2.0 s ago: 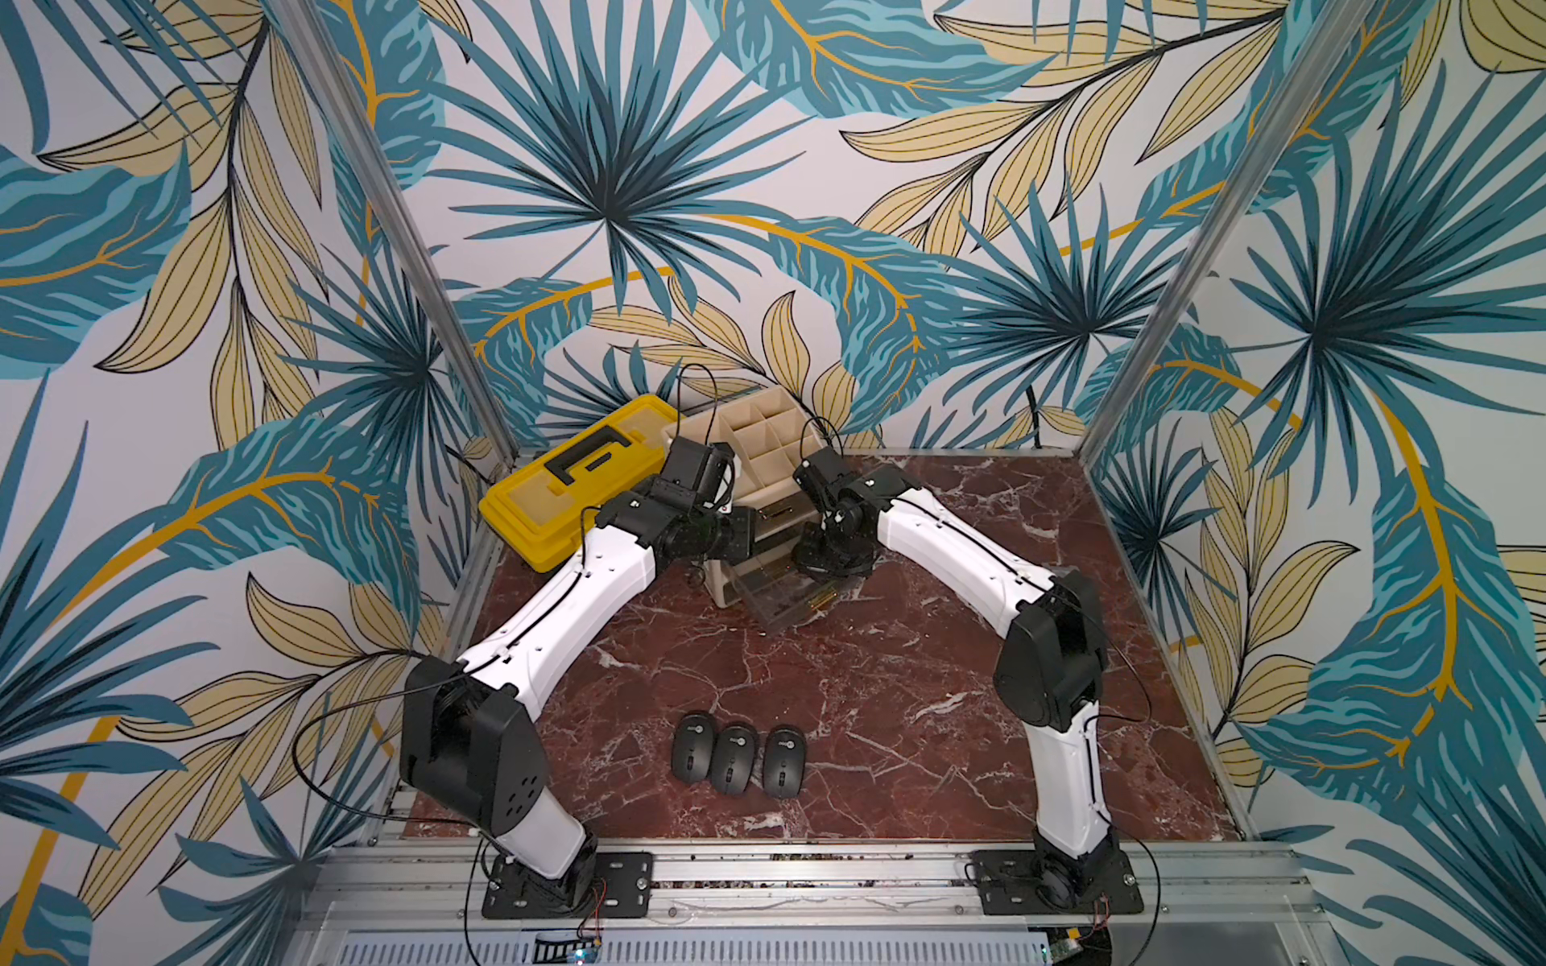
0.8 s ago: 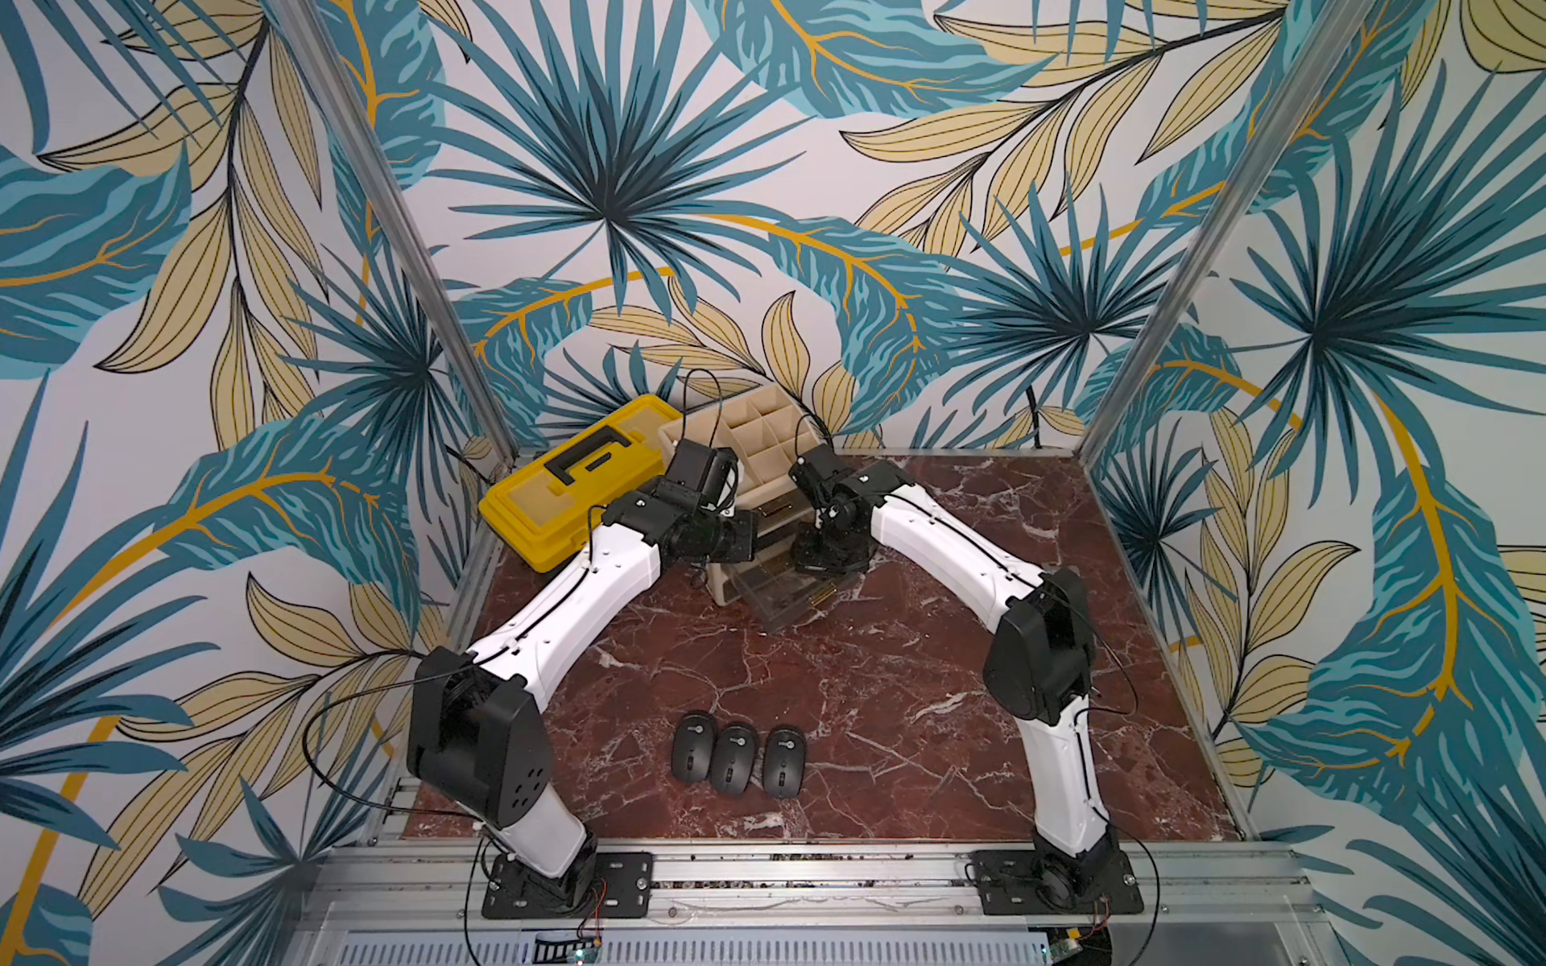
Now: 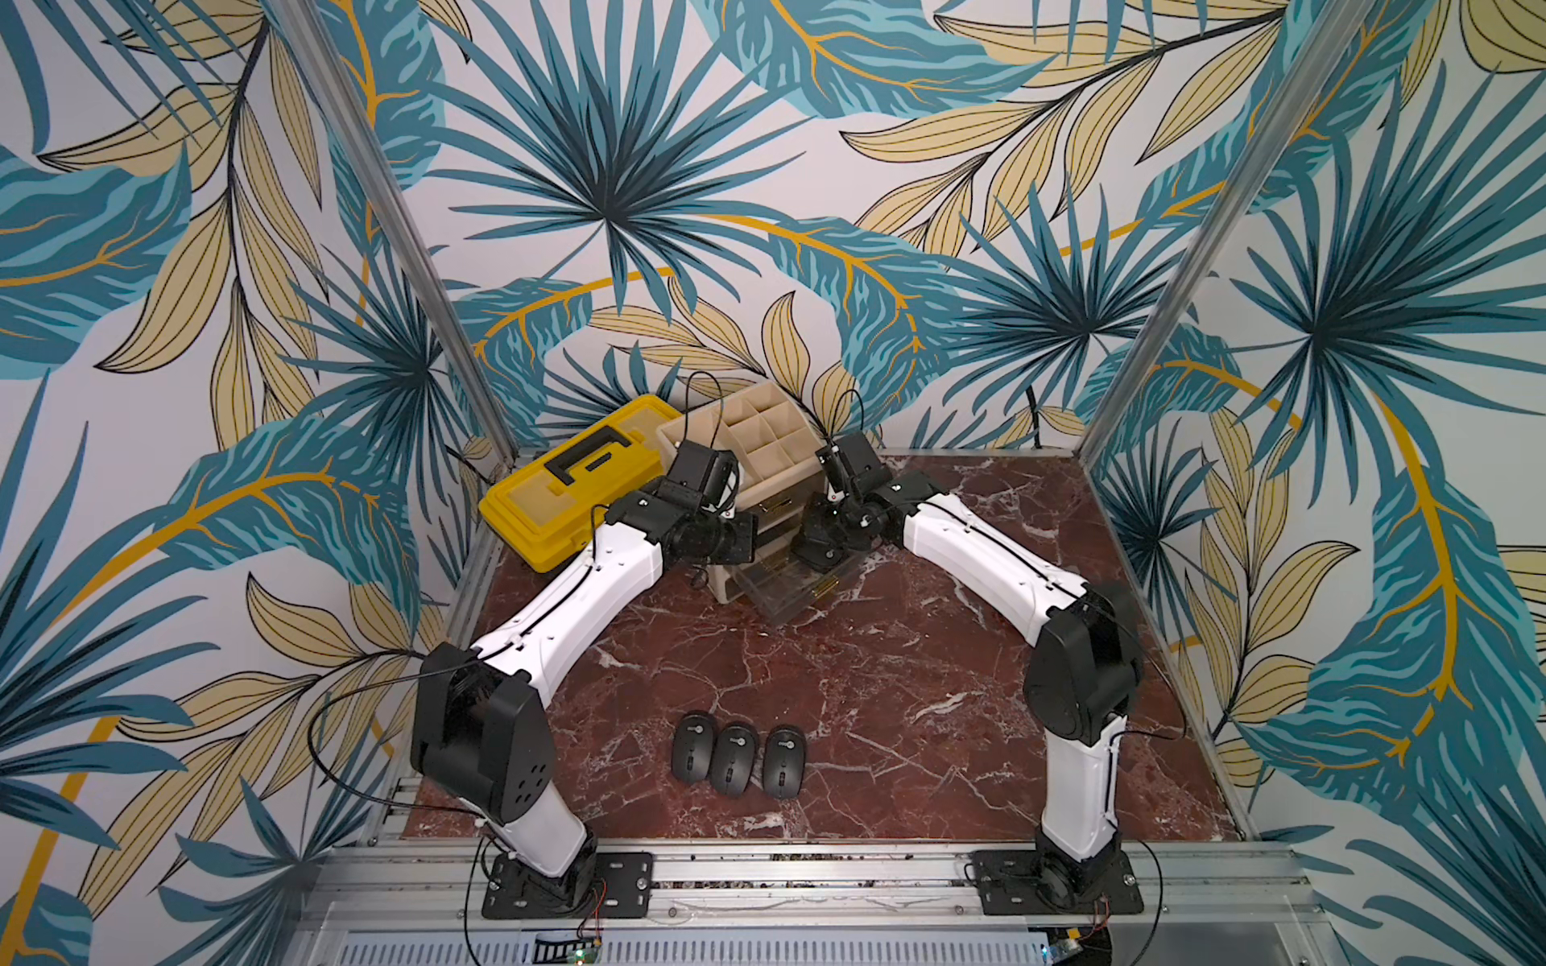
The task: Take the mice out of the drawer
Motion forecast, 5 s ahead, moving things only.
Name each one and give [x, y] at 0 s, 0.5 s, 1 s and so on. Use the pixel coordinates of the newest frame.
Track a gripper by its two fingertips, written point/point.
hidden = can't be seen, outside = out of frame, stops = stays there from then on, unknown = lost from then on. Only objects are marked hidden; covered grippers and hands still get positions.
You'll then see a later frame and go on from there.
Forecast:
black computer mouse: [816, 551] [816, 551] [814, 551] [807, 555] [795, 568] stops
left gripper: [744, 558]/[713, 560] [744, 558]/[713, 560] [744, 558]/[713, 560] [744, 558]/[713, 560] [742, 560]/[710, 563] [743, 560]/[713, 563] [745, 560]/[715, 563] [749, 558]/[721, 562] [759, 549]/[737, 561] [795, 552]/[772, 570] [814, 555]/[785, 580]
right gripper: [809, 531]/[829, 553] [804, 539]/[824, 560] [800, 543]/[816, 565] [792, 546]/[809, 568] [792, 548]/[807, 570] [785, 552]/[801, 573] [779, 555]/[795, 577] [779, 557]/[795, 578] [809, 551]/[819, 569] [836, 587]/[842, 604] [833, 601]/[838, 613]

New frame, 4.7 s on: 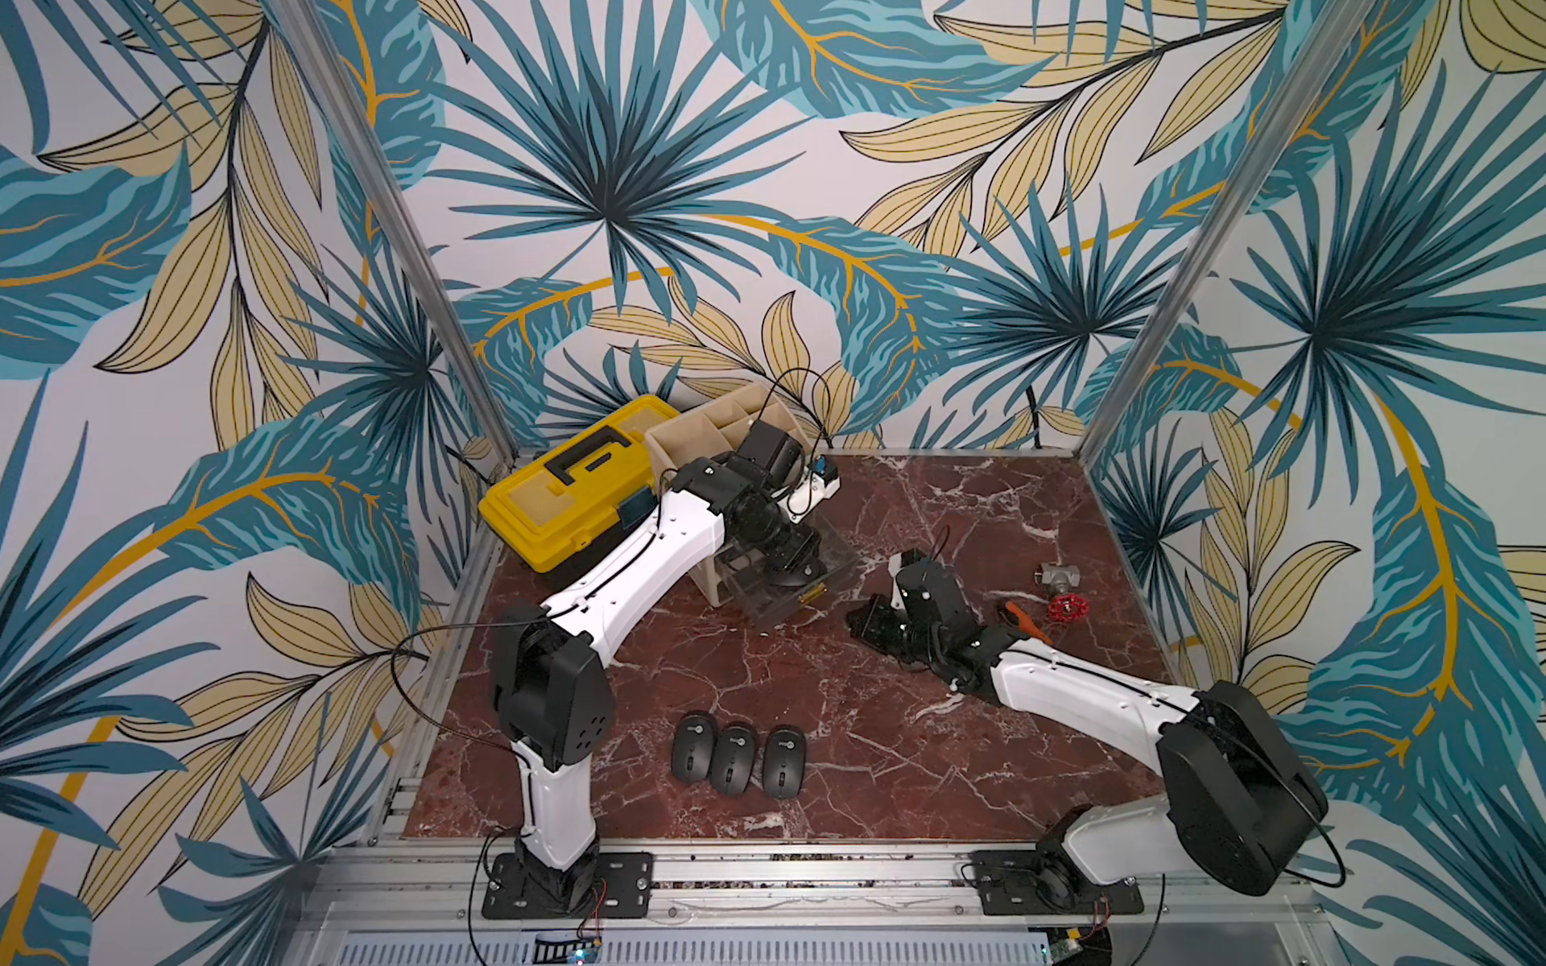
black computer mouse: [792, 570] [792, 569] [792, 567] [793, 563] [795, 559] [797, 555] [797, 554] [797, 553] [806, 534] [814, 552] [825, 610]
left gripper: [816, 555]/[790, 577] [812, 555]/[783, 580] [809, 554]/[780, 579] [809, 551]/[780, 576] [809, 548]/[781, 572] [809, 546]/[783, 570] [809, 545]/[784, 567] [809, 543]/[785, 565] [818, 524]/[793, 546] [829, 543]/[801, 562] [843, 605]/[808, 618]
right gripper: [846, 613]/[850, 630] [828, 599]/[832, 610] [819, 596]/[824, 603] [819, 592]/[824, 599] [819, 586]/[824, 594] [819, 584]/[823, 591] [818, 582]/[822, 589] [817, 580]/[821, 587] [816, 580]/[821, 587] [838, 576]/[842, 586] [876, 586]/[883, 601]

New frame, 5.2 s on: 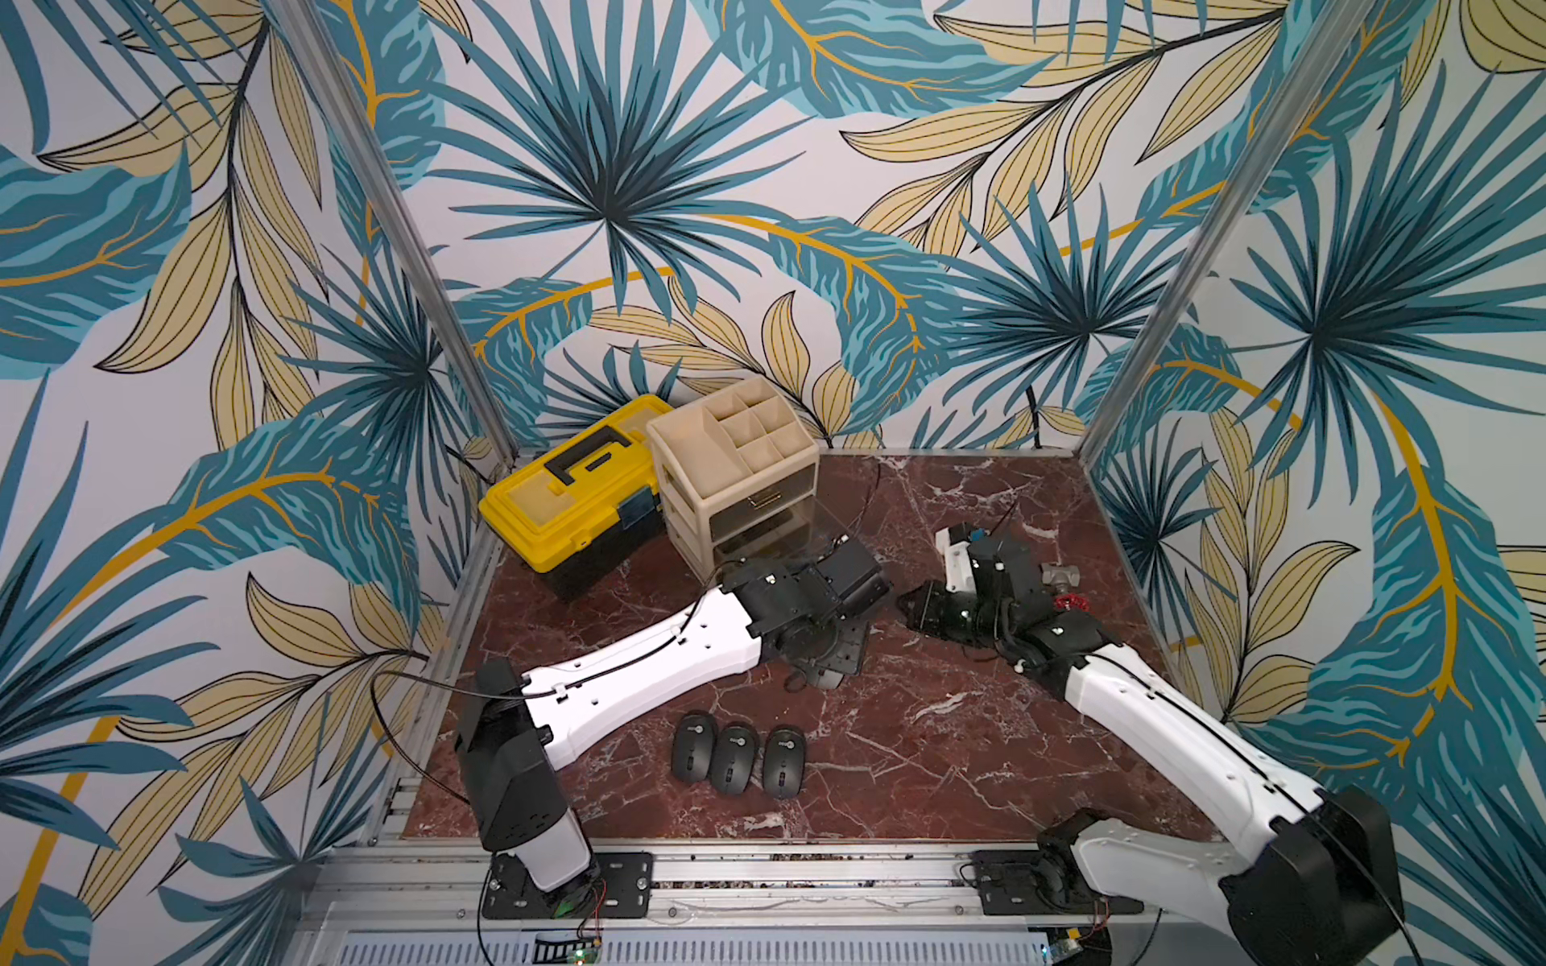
black computer mouse: [831, 647] [843, 722] [840, 759] [839, 764] stops
left gripper: [850, 645]/[812, 654] [865, 722]/[823, 725] [862, 761]/[819, 761] [861, 765]/[817, 765] [861, 770]/[815, 770] [866, 770]/[810, 770] [878, 722]/[819, 722] [837, 616]/[783, 620] [755, 540]/[718, 545] [705, 489]/[679, 494] [711, 493]/[685, 497]
right gripper: [896, 599]/[906, 618] [940, 687]/[947, 704] [942, 739]/[947, 751] [942, 739]/[947, 751] [942, 739]/[947, 751] [944, 738]/[949, 750] [933, 681]/[939, 695] [891, 622]/[896, 631] [851, 599]/[855, 609] [820, 581]/[825, 589] [802, 563]/[807, 570]

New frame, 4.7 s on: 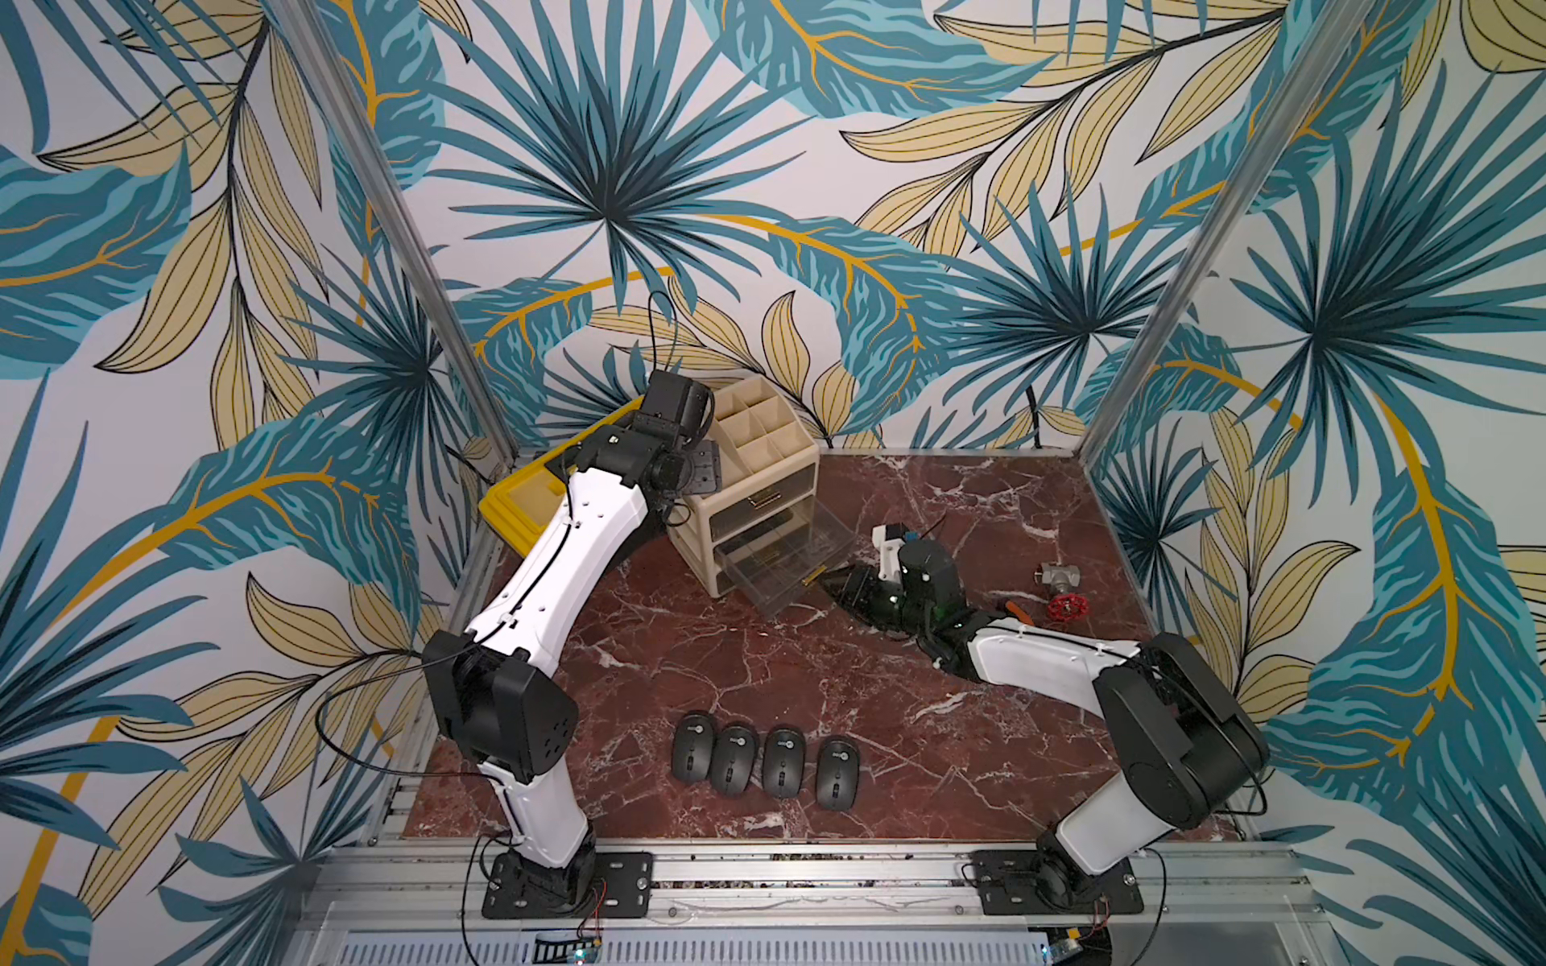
beige desktop drawer organizer: [734, 488] [736, 488] [742, 488] [756, 489] [772, 492] [761, 490] [761, 490] [761, 490] [763, 488] [768, 488] [791, 502]
translucent drawer with yellow handle: [788, 555] [766, 536] [749, 519] [760, 519] [775, 521] [763, 519] [763, 519] [764, 519] [766, 515] [770, 515] [793, 529]
translucent drawer with yellow handle: hidden hidden [749, 543] [758, 543] [770, 546] [763, 543] [763, 543] [764, 543] [766, 541] [770, 541] [792, 553]
left gripper: [710, 488]/[684, 493] [712, 495]/[685, 500] [717, 500]/[691, 505] [728, 508]/[700, 514] [742, 519]/[713, 527] [737, 514]/[709, 521] [715, 474]/[693, 483] [715, 440]/[696, 452] [713, 442]/[696, 454] [719, 442]/[703, 455] [733, 444]/[720, 459]
right gripper: [816, 577]/[821, 584] [795, 555]/[800, 563] [778, 536]/[783, 543] [803, 558]/[808, 565] [822, 576]/[827, 583] [833, 584]/[838, 592] [831, 584]/[836, 592] [832, 585]/[836, 592] [835, 587]/[840, 594] [834, 589]/[839, 596] [846, 601]/[851, 608]

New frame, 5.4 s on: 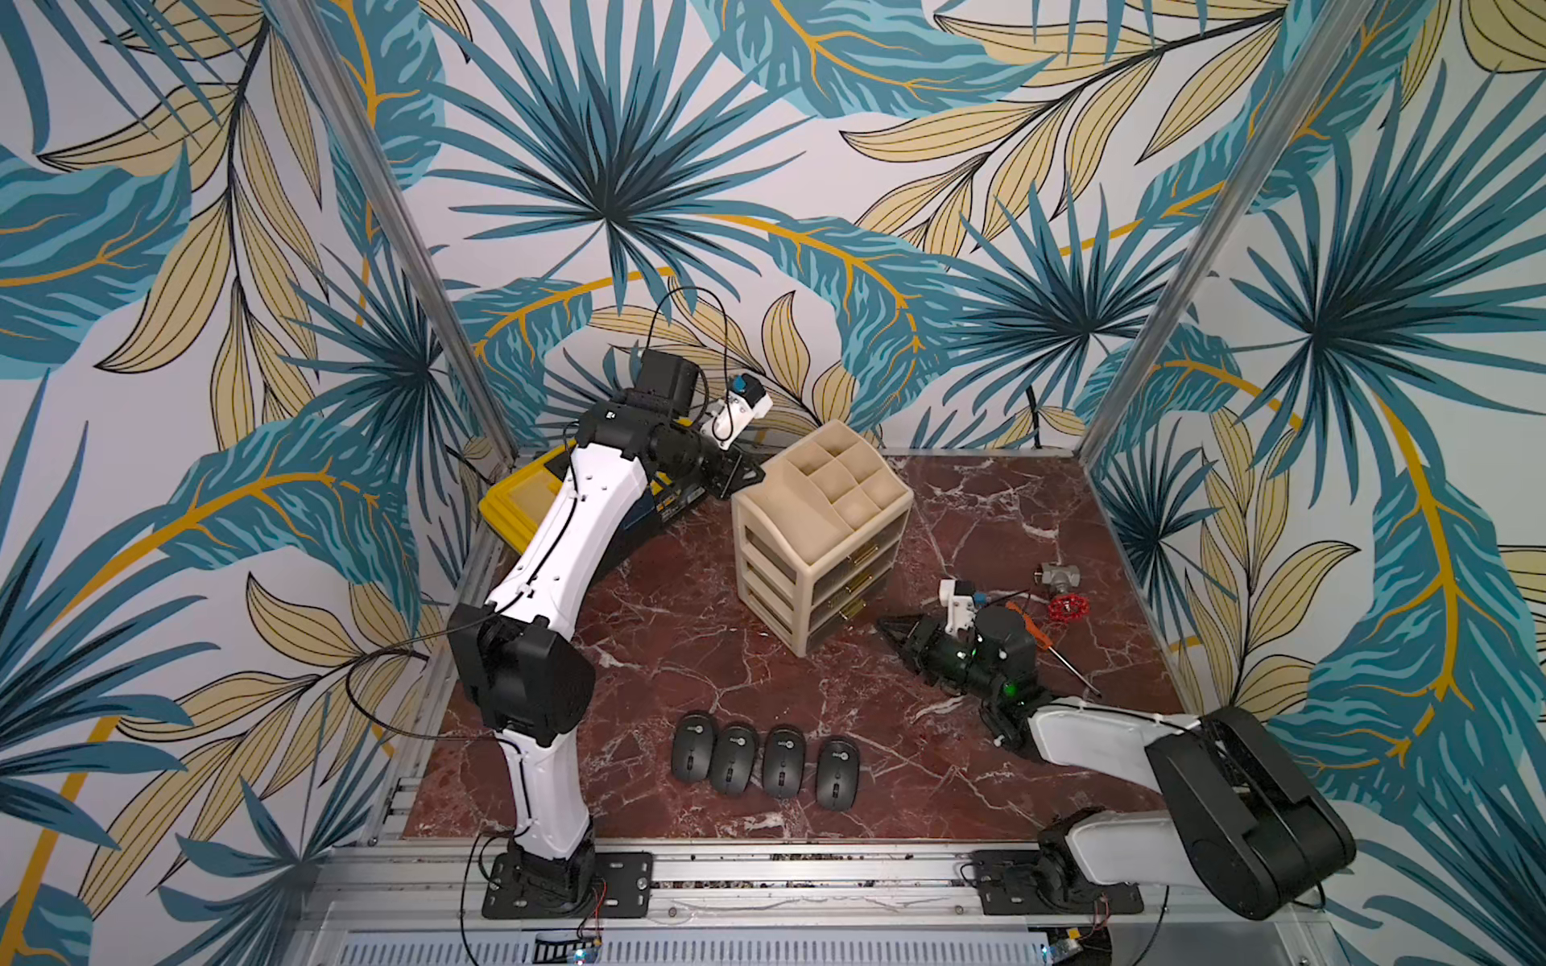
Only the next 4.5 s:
translucent drawer with yellow handle: [819, 587] [829, 608] [829, 613] [826, 611] [826, 611] [824, 609] [831, 616] [842, 625] stops
left gripper: [761, 469]/[746, 485] [773, 489]/[757, 504] [772, 499]/[755, 513] [768, 500]/[751, 514] [768, 500]/[751, 514] [765, 498]/[748, 514] [759, 496]/[742, 513] [750, 488]/[735, 505] [744, 478]/[729, 494] [742, 473]/[727, 490]

